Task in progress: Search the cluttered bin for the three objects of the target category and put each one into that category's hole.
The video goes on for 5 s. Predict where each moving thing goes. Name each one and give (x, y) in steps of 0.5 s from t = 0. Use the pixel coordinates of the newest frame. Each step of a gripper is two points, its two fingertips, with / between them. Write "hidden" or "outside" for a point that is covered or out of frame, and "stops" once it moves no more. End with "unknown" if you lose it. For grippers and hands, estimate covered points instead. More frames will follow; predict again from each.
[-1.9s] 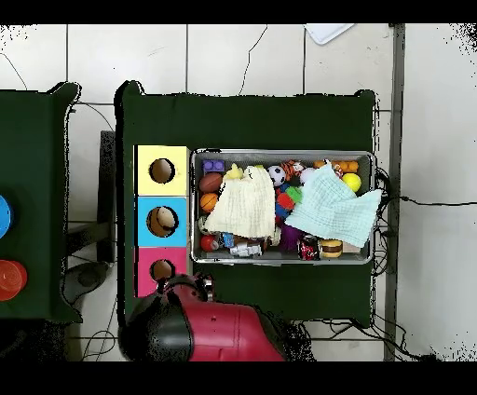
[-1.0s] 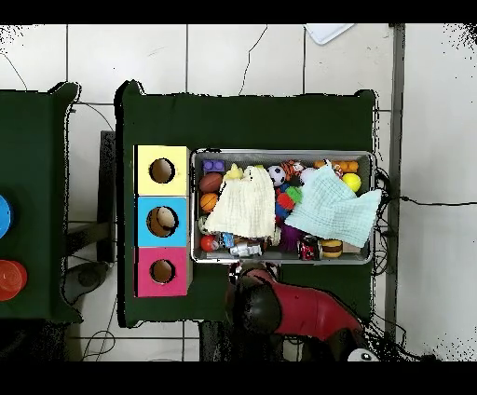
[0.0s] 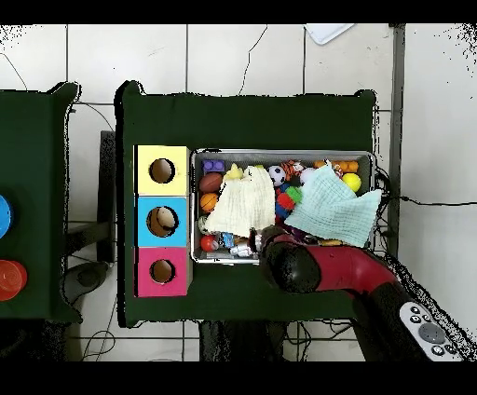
robot gripper: (255, 239)/(280, 239) (249, 239)/(274, 237) (258, 230)/(284, 229) (263, 224)/(288, 222) (219, 218)/(244, 215) (184, 217)/(209, 212) (192, 211)/(218, 207) (226, 193)/(252, 191) (235, 177)/(261, 176) (224, 179)/(248, 178) (224, 181)/(245, 181)

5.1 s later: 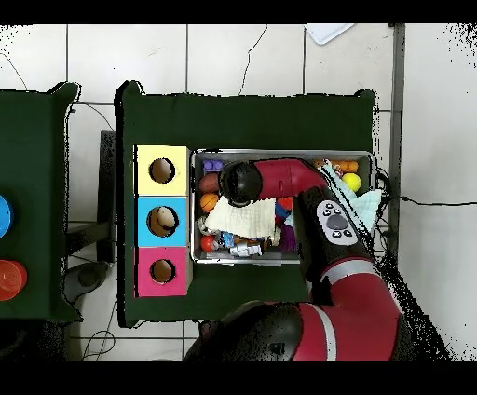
yellow plush toy: hidden hidden hidden hidden hidden (163, 253) (171, 279) (171, 302) (164, 311) (164, 316) (161, 300)
robot gripper: (225, 182)/(244, 181) (225, 185)/(234, 184) (213, 183)/(222, 183) (183, 197)/(192, 196) (161, 216)/(171, 215) (159, 245)/(170, 244) (164, 283)/(175, 283) (165, 305)/(176, 305) (158, 314)/(168, 314) (157, 319)/(168, 319) (155, 304)/(165, 304)

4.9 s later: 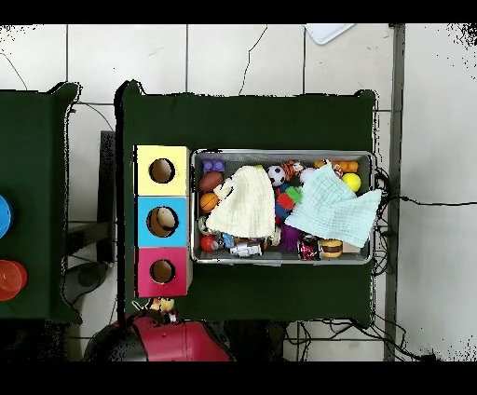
yellow plush toy: (162, 306) (160, 279) (164, 270) hidden hidden hidden hidden hidden hidden hidden hidden
robot gripper: (155, 309)/(165, 309) (154, 283)/(164, 284) (157, 273)/(167, 274) (151, 273)/(173, 276) (156, 272)/(182, 274) (197, 247)/(223, 248) (227, 210)/(253, 212) (261, 178)/(286, 180) (297, 161)/(322, 163) (283, 165)/(306, 167) (269, 165)/(291, 167)

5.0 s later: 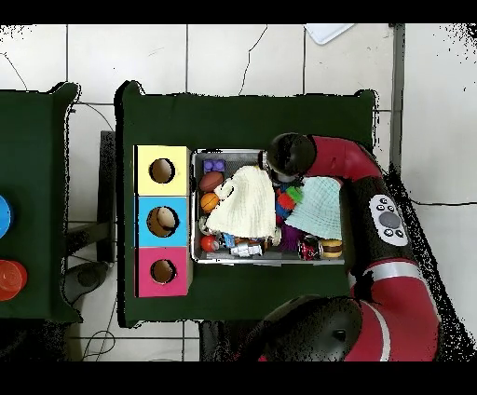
small soccer ball: hidden hidden (276, 176) (276, 176) (276, 176) (276, 176) (276, 176) (277, 177) (276, 172) (272, 169) (264, 168)
robot gripper: (268, 165)/(290, 167) (266, 167)/(289, 169) (272, 163)/(295, 164) (277, 160)/(299, 162) (278, 160)/(300, 161) (278, 160)/(300, 161) (280, 164)/(302, 166) (286, 173)/(309, 174) (289, 171)/(308, 172) (289, 171)/(300, 173) (279, 171)/(288, 172)

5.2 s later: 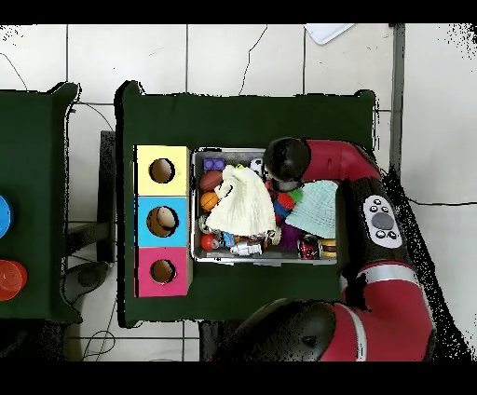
cream cloth: (241, 203) (225, 201) (212, 199) (208, 203) (206, 208) (204, 209) (204, 209) (205, 209) stops
three-colour sorting box with holes: (162, 221) (162, 221) (162, 221) (161, 221) (157, 221) (152, 221) (153, 221) (155, 221) (162, 221) stops
robot gripper: (274, 171)/(282, 172) (215, 173)/(223, 174) (190, 197)/(199, 197) (185, 234)/(194, 233) (178, 266)/(187, 265) (172, 282)/(181, 281) (173, 285)/(182, 283) (172, 290)/(181, 288) (168, 305)/(177, 303) (163, 310)/(172, 309) (143, 315)/(152, 313)

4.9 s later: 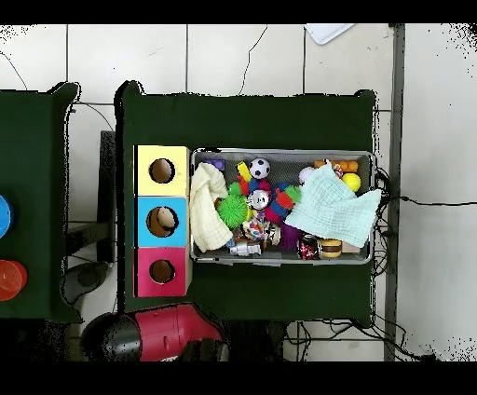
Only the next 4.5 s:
robot gripper: (143, 316)/(152, 314) (141, 309)/(150, 308) (142, 304)/(151, 302) (144, 301)/(153, 299) (148, 295)/(157, 294) (148, 295)/(157, 293) (148, 289)/(157, 288) (151, 270)/(160, 268) (156, 262)/(165, 260) (154, 265)/(170, 262)

